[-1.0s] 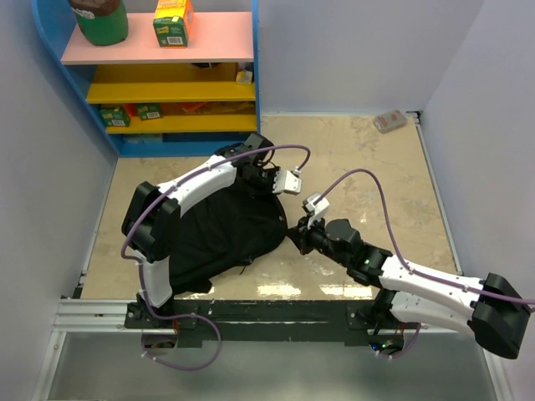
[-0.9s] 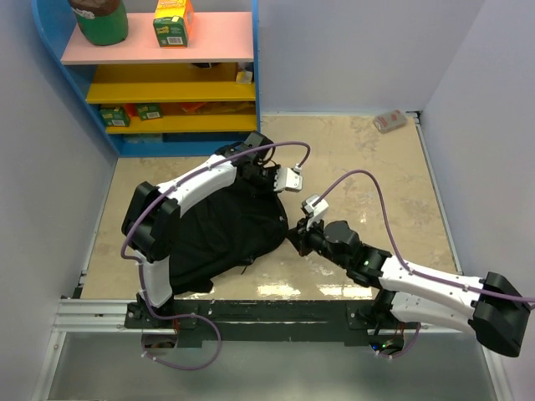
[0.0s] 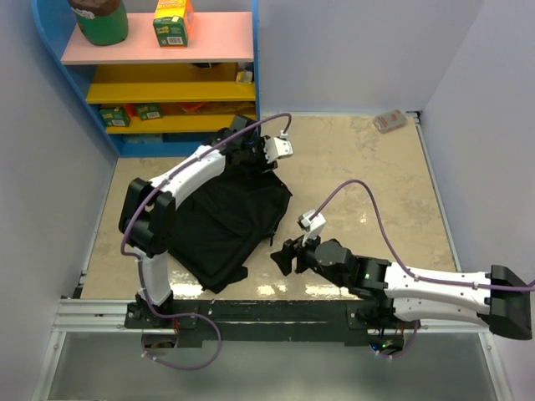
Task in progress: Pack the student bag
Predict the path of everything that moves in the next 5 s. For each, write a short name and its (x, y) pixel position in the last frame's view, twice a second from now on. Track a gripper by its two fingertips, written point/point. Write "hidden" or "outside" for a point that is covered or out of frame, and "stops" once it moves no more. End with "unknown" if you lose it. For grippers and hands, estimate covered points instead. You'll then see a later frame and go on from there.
black student bag: (226, 216) (217, 214) (209, 214) (208, 217) (212, 218) (214, 219) (215, 219) (215, 220) stops
robot's left gripper: (261, 160)/(265, 172) (260, 158)/(266, 177) (251, 164)/(258, 184) (256, 151)/(264, 171) (259, 163)/(262, 183) (262, 166)/(263, 183) (264, 174)/(265, 178) (266, 174)/(266, 174) (265, 169)/(261, 189) (270, 191)/(262, 207) (269, 208)/(269, 209)
robot's right gripper: (271, 254)/(288, 244) (273, 211)/(273, 211) (240, 214)/(240, 214) (272, 194)/(284, 189) (270, 215)/(279, 208) (268, 213)/(269, 212) (269, 210)/(269, 210) (272, 229)/(272, 229) stops

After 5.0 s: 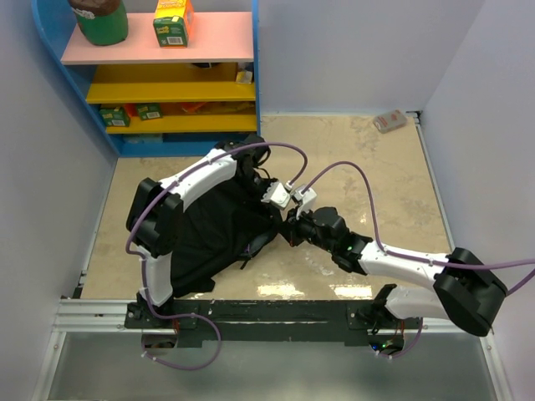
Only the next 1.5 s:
robot's left gripper: (269, 208)/(269, 208) (275, 194)/(275, 194) (278, 182)/(278, 188) (256, 154)/(265, 183)
robot's right gripper: (275, 227)/(275, 227) (280, 232)/(280, 232) (270, 252)/(272, 250) (271, 227)/(295, 217)

